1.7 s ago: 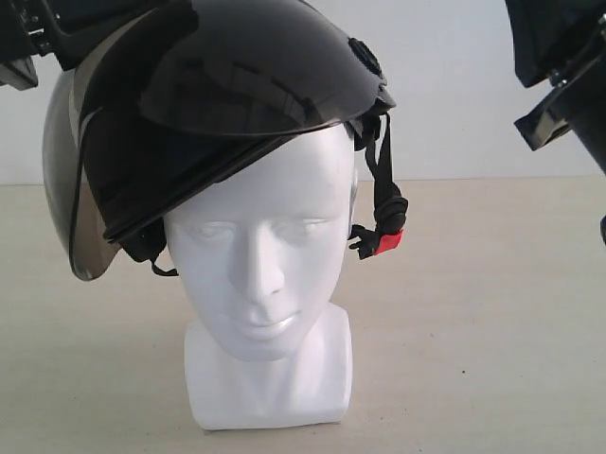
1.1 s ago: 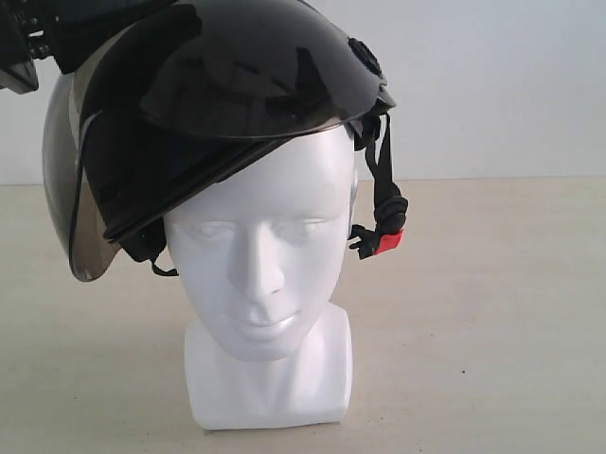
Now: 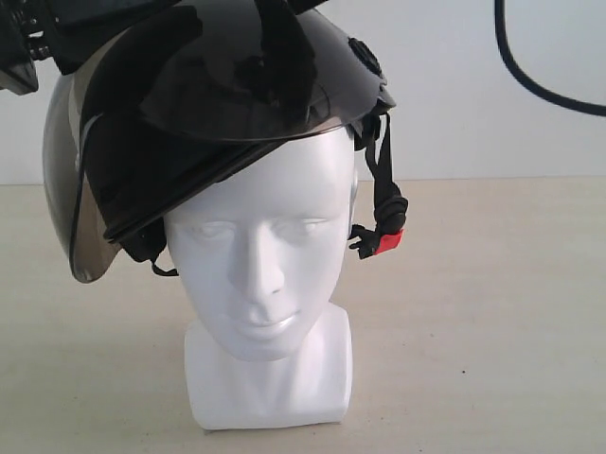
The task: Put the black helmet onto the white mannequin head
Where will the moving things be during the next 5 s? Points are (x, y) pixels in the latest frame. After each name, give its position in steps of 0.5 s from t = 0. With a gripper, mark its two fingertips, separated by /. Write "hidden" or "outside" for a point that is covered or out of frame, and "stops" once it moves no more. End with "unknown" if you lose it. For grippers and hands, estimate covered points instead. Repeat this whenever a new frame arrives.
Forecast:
left gripper: (184, 0)/(174, 0) (185, 0)/(175, 0) (186, 0)/(176, 0) (187, 0)/(177, 0) (185, 0)/(176, 0) (170, 0)/(162, 0) outside (19, 0)/(15, 0) (66, 45)/(64, 32) (55, 118)/(53, 102) (137, 182)/(135, 168)

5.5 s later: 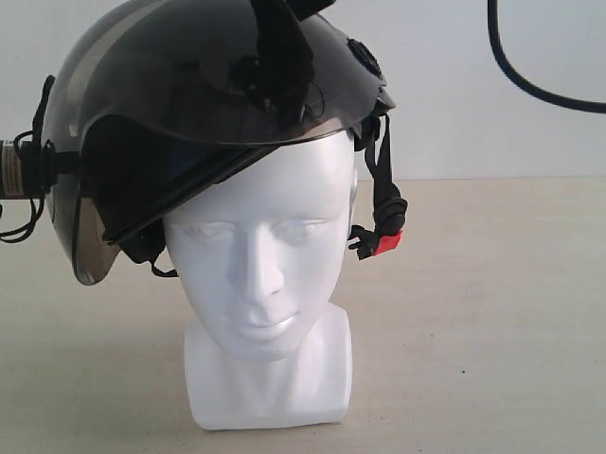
black helmet with tinted visor: (218, 129) (218, 129) (221, 131) (221, 133) (221, 136) (221, 137) (222, 137) (228, 134) (234, 132) (237, 145) (235, 153)
left gripper: (180, 175)/(178, 162) (186, 132)/(184, 119) (204, 76)/(202, 62) (204, 66)/(202, 53) (133, 110)/(131, 96) (118, 149)/(118, 134) (107, 175)/(109, 160) (113, 150)/(116, 135) (123, 115)/(126, 100) (174, 80)/(174, 59) (153, 27)/(150, 17)
right gripper: (258, 3)/(267, 0) (259, 2)/(269, 0) (263, 0)/(273, 0) (268, 3)/(277, 0) (272, 4)/(281, 0) (273, 4)/(282, 0) (276, 7)/(285, 1) (285, 16)/(294, 7) (297, 39)/(307, 30) (306, 53)/(316, 44) (309, 55)/(318, 45)

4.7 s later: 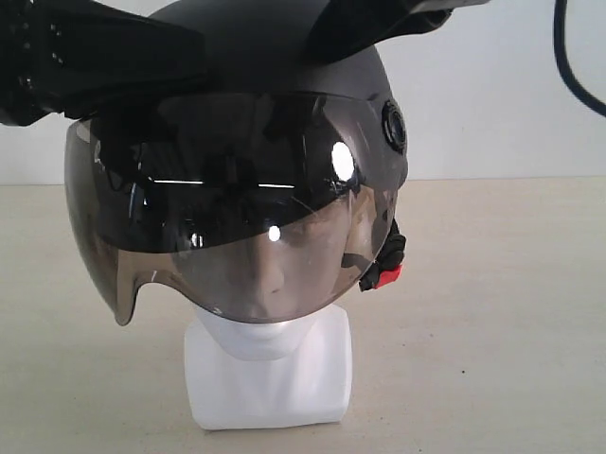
left gripper: (205, 68)/(203, 43) (118, 0)/(116, 0) (50, 24)/(48, 6) (69, 112)/(69, 92) (105, 120)/(105, 103) (119, 113)/(119, 96) (123, 96)/(123, 79) (123, 60)/(123, 40) (134, 30)/(133, 9) (172, 7)/(169, 0) outside
right gripper: (309, 55)/(318, 45) (309, 55)/(318, 45) (311, 54)/(320, 45) (326, 43)/(334, 33) (339, 17)/(346, 9) (354, 34)/(362, 25) (364, 55)/(372, 45) (366, 66)/(374, 56) (369, 76)/(378, 64) (366, 73)/(375, 62) (363, 67)/(372, 56)

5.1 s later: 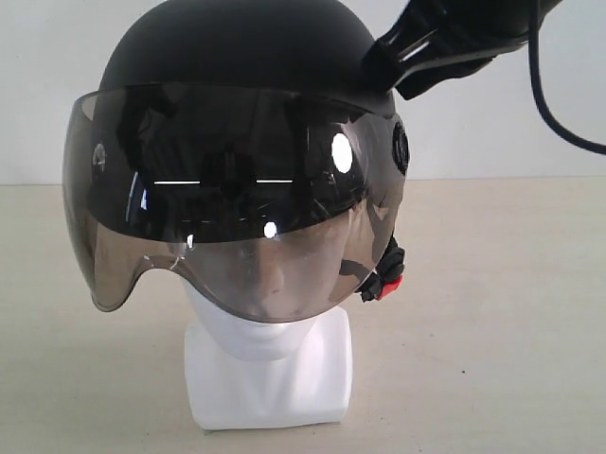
left gripper: outside outside outside outside outside (54, 36)/(51, 15) outside (142, 0)/(139, 0) stops
right gripper: (363, 66)/(371, 55) outside outside outside outside (412, 301)/(459, 268) (414, 291)/(452, 262) (404, 285)/(456, 249) (377, 262)/(425, 232) (357, 251)/(402, 225) (367, 229)/(391, 215)

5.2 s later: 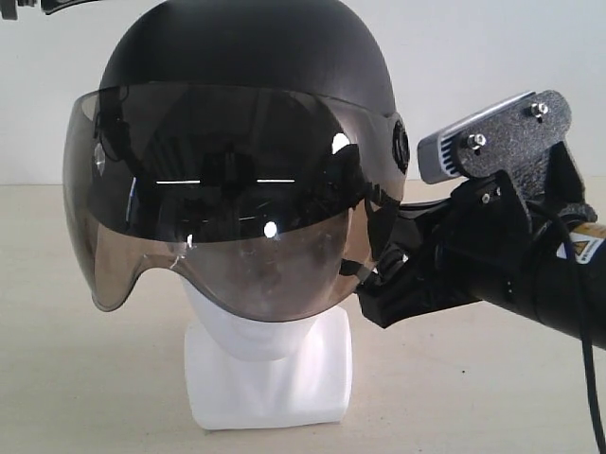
left gripper: (142, 0)/(139, 0) outside outside outside outside (102, 0)/(99, 0) (110, 0)/(107, 0) (132, 1)/(129, 0) (160, 2)/(157, 0) (176, 3)/(173, 0) (176, 3)/(173, 0)
right gripper: (371, 219)/(386, 210) (394, 250)/(417, 233) (513, 173)/(527, 153) outside (189, 0)/(204, 0) (192, 26)/(206, 20) (200, 60)/(214, 50) (202, 76)/(216, 67) (199, 84)/(212, 77) (199, 95)/(212, 89) (191, 134)/(208, 129)

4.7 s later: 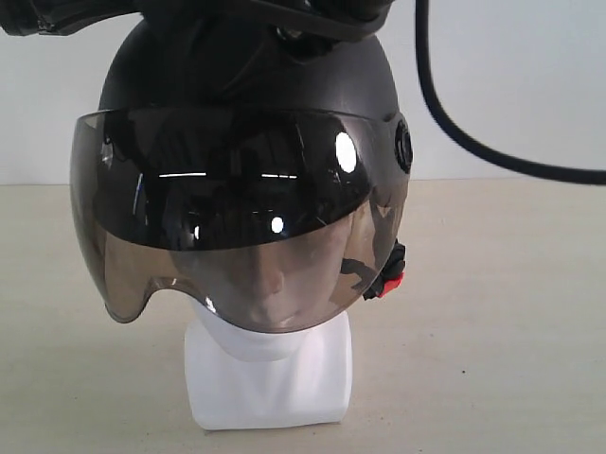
right gripper: (201, 100)/(214, 95) (185, 156)/(204, 151) (180, 100)/(197, 96) (182, 113)/(199, 109) (189, 174)/(208, 168) (241, 64)/(260, 62) outside outside outside outside outside

